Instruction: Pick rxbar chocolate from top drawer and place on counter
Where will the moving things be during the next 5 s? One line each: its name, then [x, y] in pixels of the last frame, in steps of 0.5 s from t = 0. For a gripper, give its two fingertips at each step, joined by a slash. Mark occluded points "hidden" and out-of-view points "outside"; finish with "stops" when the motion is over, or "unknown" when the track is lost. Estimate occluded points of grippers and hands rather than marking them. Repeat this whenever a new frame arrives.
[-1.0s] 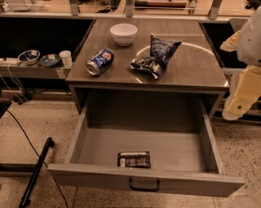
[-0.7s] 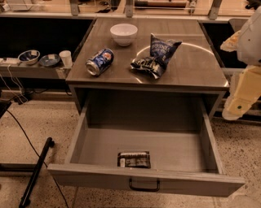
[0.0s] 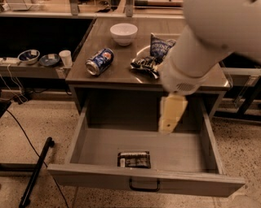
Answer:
black rxbar chocolate bar: [134, 160] [134, 160] [134, 160] [134, 160] [134, 160] [134, 160] [134, 161] [134, 161] [133, 161] [131, 155] [132, 155]
robot gripper with yellow fingers: [165, 131]/[158, 68] [150, 144]/[141, 85] [146, 150]/[138, 97] [143, 159]/[135, 113] [145, 167]/[135, 123] [142, 168]/[133, 125] [139, 170]/[132, 128] [137, 170]/[132, 135] [135, 169]/[130, 141] [132, 162]/[131, 144] [132, 161]/[131, 144]

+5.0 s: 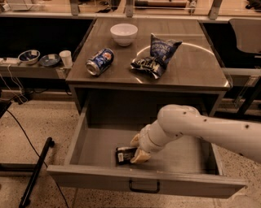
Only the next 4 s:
black rxbar chocolate bar: [132, 155] [137, 140] [162, 121] [177, 102] [193, 82] [203, 68] [199, 65] [199, 68] [198, 76]
robot gripper with yellow fingers: [132, 161]/[131, 144] [137, 149]/[137, 130] [161, 130]/[162, 112] [176, 109]/[178, 94] [191, 87]/[195, 75] [200, 72]/[205, 63] [195, 67]/[199, 61] [194, 68]/[200, 61] [190, 72]/[201, 61]

